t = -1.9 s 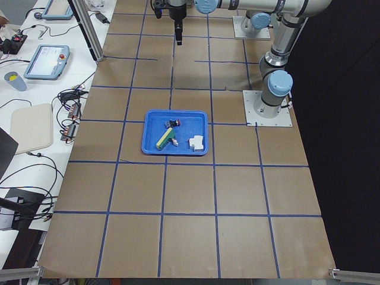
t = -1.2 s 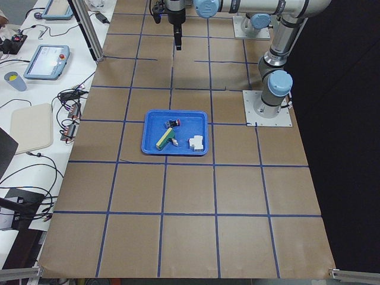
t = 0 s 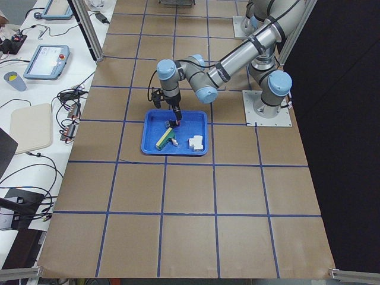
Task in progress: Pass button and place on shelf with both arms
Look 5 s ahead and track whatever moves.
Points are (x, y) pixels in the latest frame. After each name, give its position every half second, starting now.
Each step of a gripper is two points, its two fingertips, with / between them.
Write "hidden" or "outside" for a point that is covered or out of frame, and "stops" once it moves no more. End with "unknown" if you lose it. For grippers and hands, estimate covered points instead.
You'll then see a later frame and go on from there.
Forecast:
black push button with red cap: (173, 123) (173, 124) (173, 124) (171, 120) (168, 111) (166, 89) (164, 59) (165, 33) (170, 13) hidden hidden
robot's left gripper: (180, 119)/(175, 106) (178, 126)/(175, 114) (179, 129)/(177, 119) (178, 128)/(178, 123) (172, 117)/(174, 113) (166, 99)/(171, 96) (161, 63)/(166, 62) (164, 32)/(170, 33) (171, 14)/(177, 14) (174, 4)/(179, 5) (175, 2)/(180, 3)

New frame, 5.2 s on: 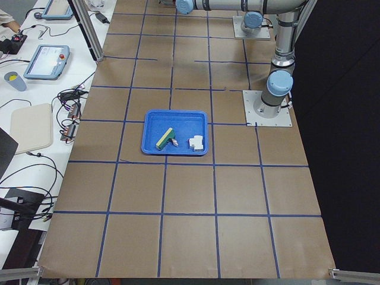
robot's left gripper: (175, 2)/(180, 2) (175, 1)/(180, 1) (175, 1)/(181, 1) outside outside outside (170, 6)/(186, 4) (169, 28)/(183, 23) (175, 47)/(185, 38) (185, 53)/(188, 41) (188, 51)/(188, 39)

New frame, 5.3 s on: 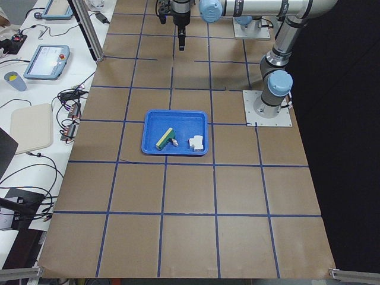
robot's left gripper: (183, 51)/(183, 39) (175, 50)/(175, 38) stops

